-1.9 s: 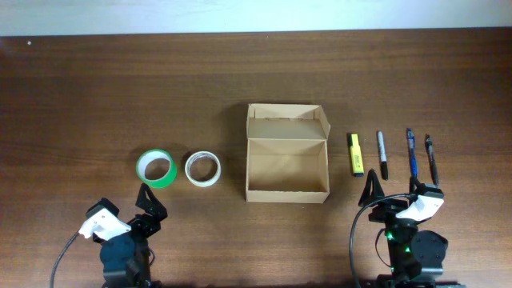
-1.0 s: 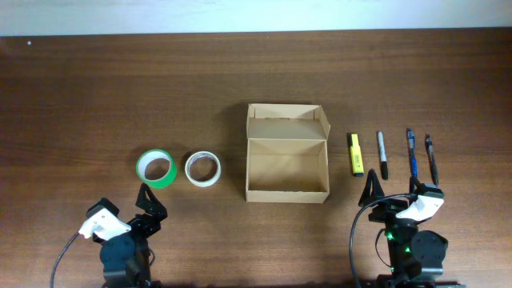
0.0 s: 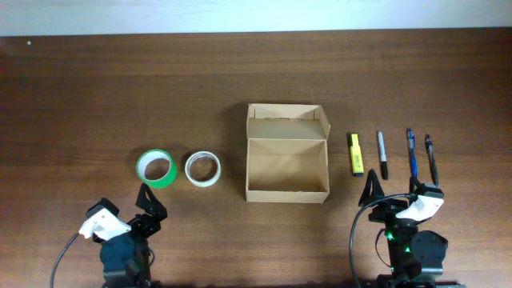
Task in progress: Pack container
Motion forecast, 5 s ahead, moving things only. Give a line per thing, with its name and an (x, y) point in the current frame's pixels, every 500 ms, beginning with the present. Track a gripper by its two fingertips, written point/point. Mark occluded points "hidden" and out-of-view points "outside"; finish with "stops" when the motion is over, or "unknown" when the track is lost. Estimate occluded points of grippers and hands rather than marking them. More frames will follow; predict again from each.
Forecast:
robot's left gripper: (114, 208)/(144, 186) (121, 203)/(156, 186) (87, 191)/(137, 181) (37, 206)/(109, 214) (84, 136)/(140, 129) (100, 108)/(149, 99) (112, 105)/(156, 98) (158, 145)/(184, 141) (172, 155)/(197, 153) (166, 162)/(189, 159) (171, 165)/(187, 164)
robot's right gripper: (373, 172)/(411, 178) (362, 175)/(398, 176) (389, 204)/(439, 192) outside/(473, 255) (370, 169)/(414, 159) (383, 143)/(431, 138) (493, 142)/outside (462, 125)/outside (455, 127)/outside stops

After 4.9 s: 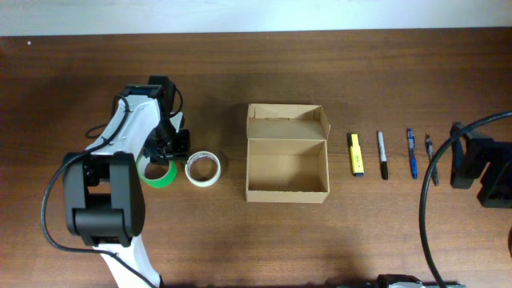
green tape roll: (157, 168) (162, 162) (199, 134) (236, 106) (286, 106) (298, 165) (276, 162) (267, 165) (273, 169) stops
robot's left gripper: (170, 164)/(187, 163) (180, 162)/(180, 162) (165, 125)/(166, 125) (155, 105)/(156, 105) (300, 118)/(300, 119) (317, 185)/(318, 186) (289, 169)/(290, 169) (278, 176)/(278, 177) (269, 170)/(288, 185) (264, 88)/(294, 108) (171, 115)/(201, 114)
robot's right gripper: (455, 127)/outside (455, 127)/outside (455, 127)/outside (455, 127)/outside (455, 128)/outside (457, 131)/outside (460, 136)/outside stops

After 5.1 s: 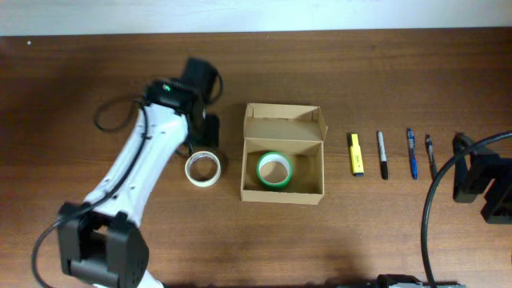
green tape roll: (274, 170) (274, 170) (274, 170) (274, 170) (274, 170) (274, 170) (274, 170) (274, 170) (274, 170) (274, 170) (262, 159)
white tape roll: (203, 169) (203, 169) (203, 169) (204, 180) hidden hidden hidden (309, 170) (306, 168) (303, 166) (290, 155)
open cardboard box: (284, 154) (284, 154) (284, 154) (284, 154) (284, 154) (284, 154) (284, 154) (284, 154) (283, 154) (282, 154) (267, 143)
robot's left gripper: (180, 137)/(208, 137) (195, 170)/(220, 169) (203, 181)/(226, 179) (216, 185)/(228, 185) (216, 182)/(216, 182) (222, 84)/(222, 84) (313, 157)/(314, 157) (320, 181)/(321, 181) (326, 181)/(326, 181) (316, 179)/(316, 179) (302, 164)/(302, 164)
robot's right gripper: (457, 137)/outside (457, 137)/outside (455, 137)/outside (455, 137)/outside (455, 137)/outside (454, 137)/outside (454, 137)/outside (454, 137)/outside (451, 138)/outside stops

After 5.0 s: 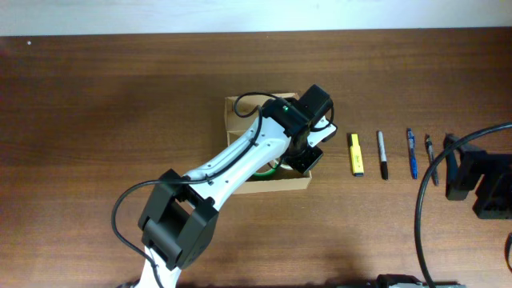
white tape roll: (290, 155) hidden hidden hidden hidden hidden (279, 158) stops
robot's left gripper: (302, 164)/(302, 164) (289, 159)/(289, 159) (288, 157)/(288, 157) (285, 164)/(285, 164) (289, 165)/(289, 165) (284, 161)/(296, 171) (285, 141)/(303, 156) (176, 58)/(245, 94) outside/(62, 146) outside/(49, 144) (0, 145)/(86, 126)
robot's right gripper: (448, 139)/outside (449, 138)/outside (448, 139)/outside (448, 139)/outside (448, 139)/outside (449, 140)/outside (449, 140)/outside (454, 138)/outside (405, 104)/(460, 104) (359, 172)/(394, 173) (339, 169)/(372, 163)

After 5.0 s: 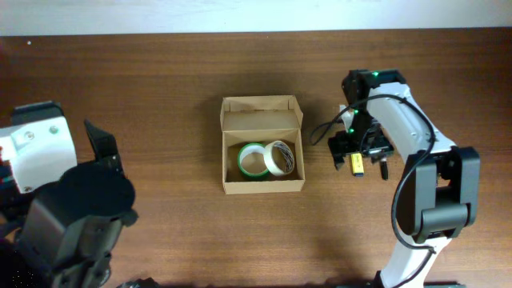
yellow highlighter: (356, 154) (356, 154) (356, 154) (356, 154) (356, 154) (356, 154) (356, 154) (356, 154) (357, 154) (384, 102) (386, 74)
robot's left gripper: (0, 145)/(86, 126) (32, 129)/(101, 102) (57, 118)/(105, 96) (78, 121)/(122, 101) stops
robot's right gripper: (339, 169)/(372, 163) (340, 158)/(373, 151) (343, 154)/(377, 147) (341, 149)/(377, 143) (350, 153)/(385, 150) (347, 163)/(378, 161) (347, 162)/(375, 160) (347, 172)/(371, 170) (357, 171)/(361, 171) (363, 153)/(367, 153) (385, 102)/(389, 101)

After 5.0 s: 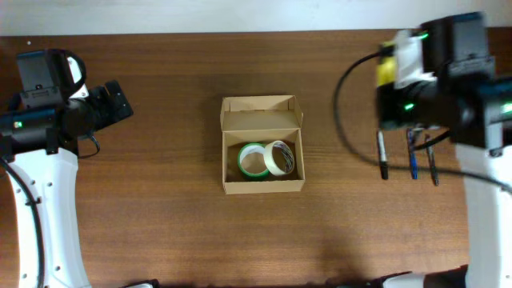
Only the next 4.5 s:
yellow highlighter: (386, 74) (277, 119) (236, 148) (247, 158) (253, 161) (255, 162) stops
robot's right gripper: (385, 102)/(389, 101) (265, 143)/(267, 141) (253, 169)/(255, 167) (266, 179)/(268, 177) (257, 171)/(270, 157) (302, 70)/(328, 58) (411, 108)/(436, 111) (371, 152)/(392, 152) (378, 149)/(396, 148) (373, 173)/(389, 173)

